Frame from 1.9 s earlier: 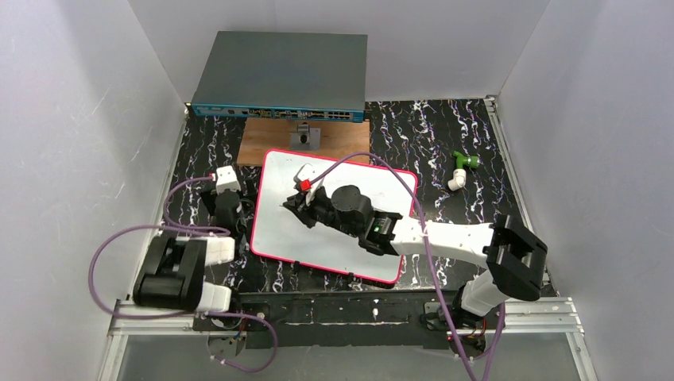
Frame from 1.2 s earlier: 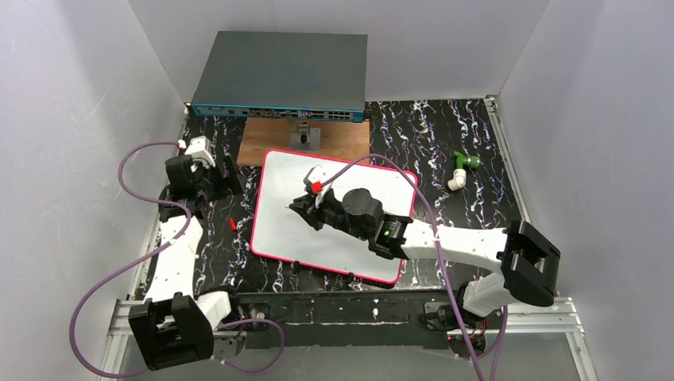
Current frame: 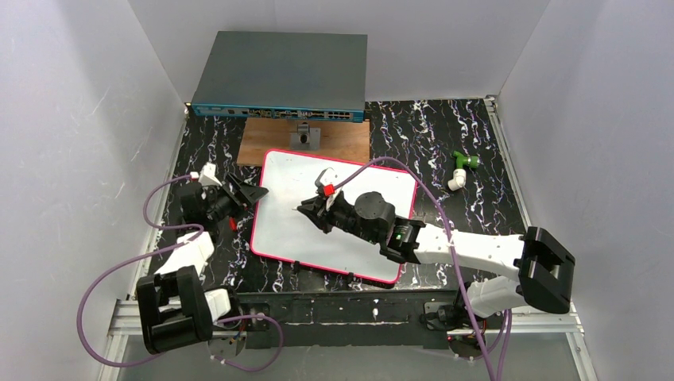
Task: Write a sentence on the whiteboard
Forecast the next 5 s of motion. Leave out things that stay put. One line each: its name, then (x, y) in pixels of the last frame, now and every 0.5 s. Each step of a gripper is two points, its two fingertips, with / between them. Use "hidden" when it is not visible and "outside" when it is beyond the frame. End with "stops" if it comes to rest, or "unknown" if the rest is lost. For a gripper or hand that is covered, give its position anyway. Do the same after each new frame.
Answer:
red marker: (303, 209) (303, 210) (297, 212) (278, 204) (283, 201) (292, 200) (293, 205) (290, 205) (286, 204) (283, 204) (280, 203)
robot's left gripper: (257, 198)/(266, 189) (266, 207)/(272, 202) (268, 219)/(272, 216) (267, 220)/(273, 215) (258, 216)/(270, 208) (245, 169)/(261, 162) (269, 170)/(274, 167) (274, 170)/(275, 169) (281, 178)/(282, 177) (285, 182)/(285, 182) (286, 182)/(286, 182)
robot's right gripper: (298, 205)/(299, 203) (299, 205)/(301, 203) (292, 209)/(293, 207) (271, 200)/(273, 198) (277, 195)/(278, 194) (290, 198)/(292, 196) (291, 203)/(293, 201) (283, 201)/(285, 199) (278, 197)/(279, 195) stops

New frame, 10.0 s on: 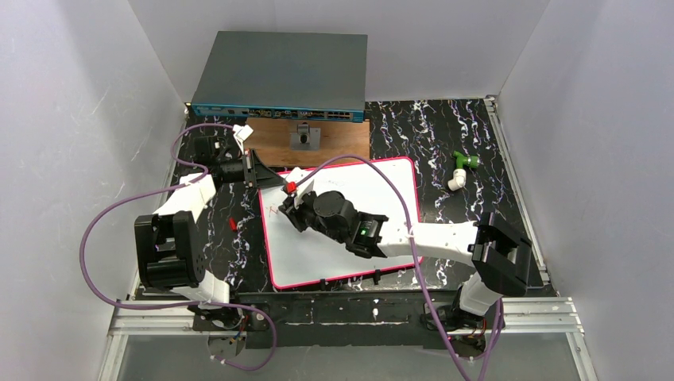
red marker: (284, 209) (283, 205) (284, 205) (288, 207) (290, 208) (295, 211) (319, 201) (333, 197) (334, 199) (311, 204) (306, 201)
robot's right gripper: (280, 205)/(281, 203) (279, 201)/(281, 199) (279, 200)/(281, 199) (283, 203)/(285, 201) (287, 204)/(288, 203) (289, 206)/(290, 205) (286, 201)/(288, 199) (325, 195)/(327, 193) (331, 194)/(333, 193) (319, 188)/(321, 186) (301, 205)/(303, 204)

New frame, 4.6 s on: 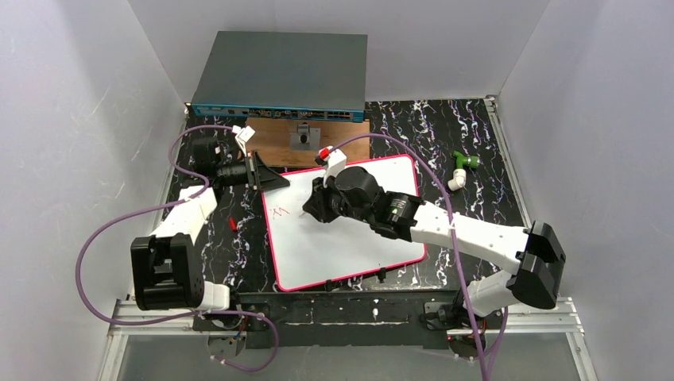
red marker: (309, 207) (305, 199) (302, 191) (306, 198) (305, 198) (303, 196) (301, 198) (303, 202) stops
robot's right gripper: (304, 206)/(306, 205) (301, 195)/(303, 195) (298, 187)/(300, 187) (303, 196)/(305, 196) (304, 195)/(306, 195) (299, 190)/(301, 190) (298, 197)/(300, 196) (303, 201)/(305, 200) stops

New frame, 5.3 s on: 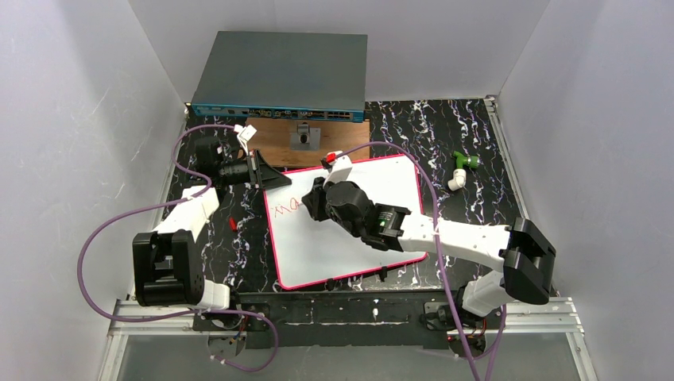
red marker: (307, 199) (313, 204) (303, 199) (311, 187) (317, 191) (313, 190) (312, 191) (318, 194) (316, 189) (321, 184) (322, 184)
robot's right gripper: (305, 197)/(307, 196) (310, 201)/(312, 201) (301, 198)/(303, 197) (308, 182)/(310, 181) (316, 189)/(318, 188) (309, 186)/(311, 186) (309, 187)/(311, 187) (316, 192)/(318, 191) (313, 185)/(315, 184) (320, 179)/(322, 178) (320, 181)/(322, 181)

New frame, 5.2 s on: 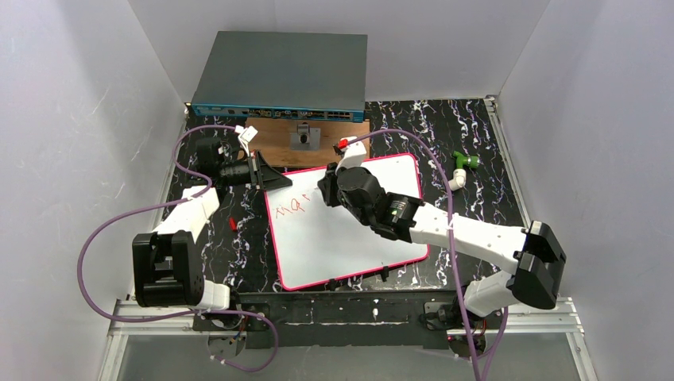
red marker: (322, 184) (321, 186) (319, 191) (318, 194) (319, 197) (319, 197) (329, 195) (349, 194) (359, 201) (353, 200) (344, 193)
robot's right gripper: (320, 181)/(322, 181) (319, 184)/(321, 183) (317, 188)/(319, 188) (315, 191)/(317, 191) (317, 194)/(319, 194) (319, 202)/(321, 201) (320, 203)/(322, 202) (330, 169)/(333, 168) (354, 195)/(356, 194) (354, 199)/(356, 198) (350, 193)/(352, 192)

